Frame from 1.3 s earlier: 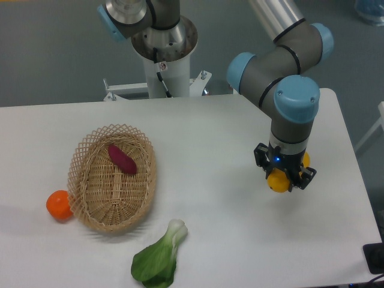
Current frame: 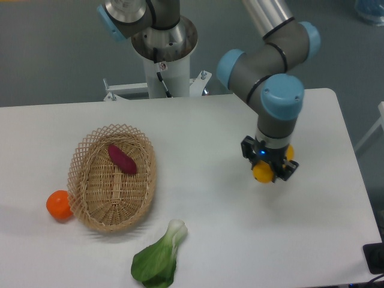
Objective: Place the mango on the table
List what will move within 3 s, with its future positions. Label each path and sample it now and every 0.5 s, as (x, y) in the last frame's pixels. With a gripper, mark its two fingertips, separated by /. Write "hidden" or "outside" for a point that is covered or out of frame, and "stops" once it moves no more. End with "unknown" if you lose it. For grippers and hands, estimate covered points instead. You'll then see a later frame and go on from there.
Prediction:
yellow mango: (273, 163) (263, 153) (257, 146) (262, 148) stops
gripper: (274, 180)/(260, 171) (252, 163)/(240, 153) (251, 159)/(240, 148) (256, 164)/(235, 145) (271, 173)/(247, 154) (296, 182)/(268, 161) (302, 191)/(272, 171)

